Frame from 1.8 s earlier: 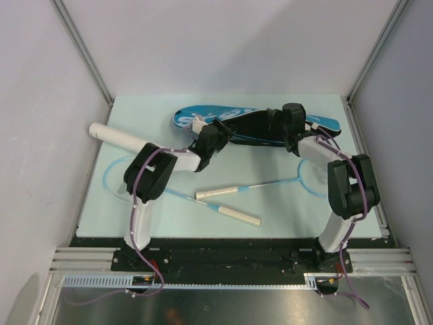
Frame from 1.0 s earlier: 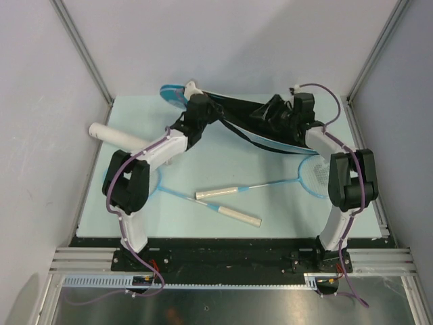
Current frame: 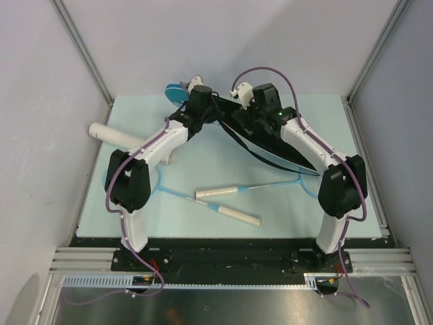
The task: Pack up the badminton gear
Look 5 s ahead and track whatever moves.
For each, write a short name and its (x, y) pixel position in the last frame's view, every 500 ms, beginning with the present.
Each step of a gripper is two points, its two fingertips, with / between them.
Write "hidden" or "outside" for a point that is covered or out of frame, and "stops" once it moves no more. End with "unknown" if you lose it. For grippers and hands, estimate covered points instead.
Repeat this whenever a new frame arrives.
blue and black racket bag: (250, 127) (251, 126) (241, 117) (234, 99) (232, 88) (232, 85) (234, 110) (235, 115) (232, 118) (232, 120) (229, 125)
blue badminton racket: (275, 181) (275, 181) (275, 181) (275, 181) (275, 181) (275, 181) (275, 181) (275, 181) (275, 181) (276, 179) (281, 164)
blue badminton racket: (181, 194) (181, 194) (181, 194) (181, 194) (181, 194) (181, 194) (181, 194) (181, 194) (181, 194) (180, 197) (174, 222)
robot's left gripper: (221, 111)/(221, 111) (223, 108)/(223, 108) (222, 124)/(232, 120) (228, 123)/(239, 119) (222, 116)/(222, 116) (216, 105)/(216, 105) (221, 124)/(221, 124) (218, 126)/(218, 126) (213, 130)/(213, 130) (212, 130)/(212, 130) (210, 133)/(210, 133)
robot's right gripper: (247, 124)/(262, 110) (249, 110)/(249, 110) (243, 104)/(243, 104) (240, 91)/(240, 91) (247, 95)/(253, 97) (256, 128)/(274, 135) (275, 165)/(286, 178) (273, 179)/(283, 197) (275, 176)/(281, 189) (273, 183)/(273, 184) (275, 168)/(275, 168)

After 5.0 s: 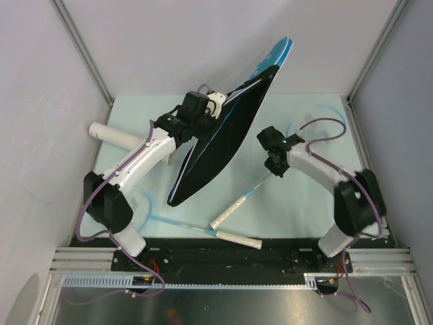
blue and black racket bag: (229, 125) (229, 135) (232, 137) (237, 132) (242, 130) (242, 129) (243, 131) (247, 132) (248, 126) (245, 120) (249, 122)
blue badminton racket: (279, 166) (306, 144) (284, 169) (268, 184) (265, 187) (266, 189) (263, 193) (253, 179) (250, 171) (262, 170) (266, 168)
robot's left gripper: (210, 132)/(210, 132) (214, 139)/(214, 139) (220, 137)/(220, 137) (225, 134)/(225, 134) (231, 133)/(231, 133) (231, 133)/(231, 133) (231, 134)/(231, 134) (240, 144)/(240, 144) (237, 139)/(237, 139) (237, 127)/(237, 127) (233, 123)/(233, 123)
robot's right gripper: (275, 172)/(275, 172) (298, 153)/(298, 153) (282, 172)/(282, 172) (267, 184)/(267, 184) (263, 188)/(263, 188) (264, 190)/(264, 190) (262, 195)/(262, 195) (251, 181)/(251, 181) (245, 177)/(245, 177) (261, 176)/(261, 176) (256, 183)/(256, 183)

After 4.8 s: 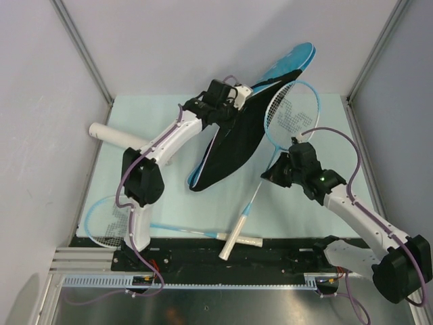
blue and black racket bag: (247, 118) (251, 126) (255, 133) (259, 141) (261, 139) (263, 137) (262, 138) (258, 141) (250, 141) (244, 139) (245, 135)
blue badminton racket: (269, 169) (262, 168) (254, 168) (247, 168) (252, 158) (258, 148) (262, 142) (263, 138) (255, 134) (247, 131) (243, 129)
robot's left gripper: (233, 124)/(233, 124) (237, 127)/(237, 127) (241, 139)/(241, 139) (243, 144)/(243, 144) (243, 144)/(243, 144) (245, 145)/(245, 145) (247, 145)/(247, 145) (244, 145)/(244, 145) (239, 142)/(239, 142) (234, 138)/(234, 138) (227, 138)/(227, 138)
robot's right gripper: (263, 176)/(263, 176) (250, 186)/(250, 186) (242, 165)/(242, 165) (244, 159)/(249, 161) (249, 148)/(249, 148) (270, 132)/(270, 132) (271, 130)/(271, 130) (263, 126)/(264, 129) (256, 138)/(269, 149) (215, 206)/(226, 188) (184, 231)/(186, 215)

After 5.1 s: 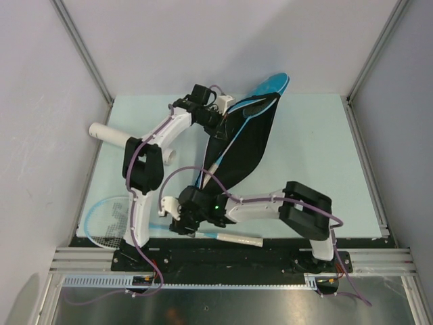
blue and black racket bag: (244, 134) (240, 136) (236, 137) (238, 132) (242, 129) (239, 124) (239, 125) (238, 125) (236, 119) (238, 114) (246, 113)
blue badminton racket: (242, 129) (241, 129) (239, 128) (241, 124) (245, 123) (246, 115) (246, 114) (246, 114) (243, 109) (244, 106) (250, 108)
blue badminton racket: (172, 227) (173, 226) (183, 219) (217, 207) (234, 211) (243, 209) (266, 189) (273, 180) (274, 179) (281, 173) (284, 167)
robot's left gripper: (226, 138)/(226, 138) (224, 138)/(224, 138) (222, 138)/(222, 138) (221, 128)/(221, 128) (224, 126)/(224, 126) (224, 122)/(224, 122) (223, 121)/(223, 121) (222, 120)/(222, 120) (215, 114)/(215, 114) (217, 107)/(217, 107) (227, 111)/(227, 111)
robot's right gripper: (180, 232)/(182, 217) (170, 231)/(171, 219) (173, 222)/(173, 222) (212, 204)/(212, 204) (237, 206)/(237, 206) (239, 207)/(239, 207) (267, 178)/(267, 178) (268, 179)/(268, 179) (273, 180)/(273, 180) (286, 176)/(286, 176) (292, 166)/(292, 166)

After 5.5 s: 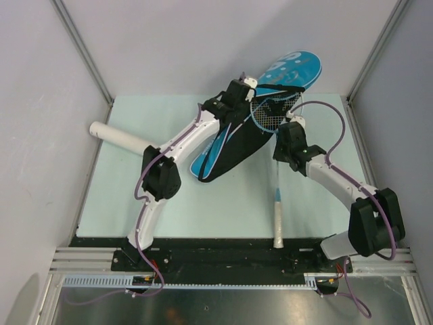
blue and black racket bag: (256, 114) (255, 135) (258, 143) (257, 149) (257, 155) (256, 155) (255, 154) (258, 152) (257, 153) stops
blue badminton racket: (258, 111) (258, 132) (258, 137) (259, 142) (260, 147) (260, 149) (258, 148) (258, 148) (257, 149) stops
blue badminton racket: (277, 167) (255, 150) (258, 146) (258, 151) (258, 155) (258, 156) (255, 156) (256, 153) (256, 154) stops
robot's left gripper: (238, 115)/(238, 115) (246, 137)/(246, 137) (250, 143)/(250, 143) (252, 149)/(252, 149) (250, 153)/(250, 153) (249, 152)/(249, 152) (249, 154)/(249, 154) (251, 157)/(251, 157) (248, 159)/(248, 159) stops
robot's right gripper: (278, 153)/(278, 153) (259, 140)/(259, 140) (264, 131)/(264, 131) (271, 129)/(271, 129) (258, 138)/(264, 140) (255, 140)/(271, 144) (237, 177)/(243, 179) (245, 177)/(248, 178) (238, 174)/(254, 176) (280, 129)/(299, 135) (273, 143)/(281, 144)

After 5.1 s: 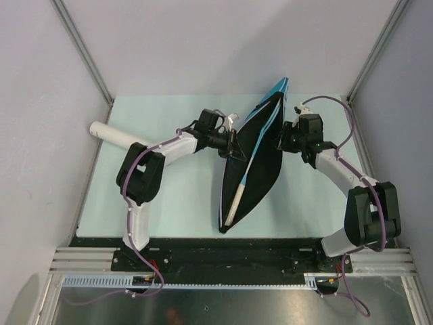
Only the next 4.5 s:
blue and black racket bag: (254, 155) (256, 158) (255, 160) (252, 161) (250, 163) (248, 167) (246, 171) (246, 173) stops
robot's left gripper: (246, 160)/(246, 160) (253, 153)/(262, 156) (254, 155)/(266, 163) (251, 155)/(263, 163) (252, 160)/(253, 160) (249, 169)/(250, 170) (250, 170)/(250, 171) stops
robot's right gripper: (274, 143)/(281, 144) (273, 136)/(273, 136) (267, 133)/(267, 133) (261, 133)/(261, 133) (268, 115)/(277, 125) (287, 96)/(287, 96) (280, 109)/(280, 109) (275, 93)/(279, 94) (278, 101)/(291, 102) (277, 118)/(292, 120)

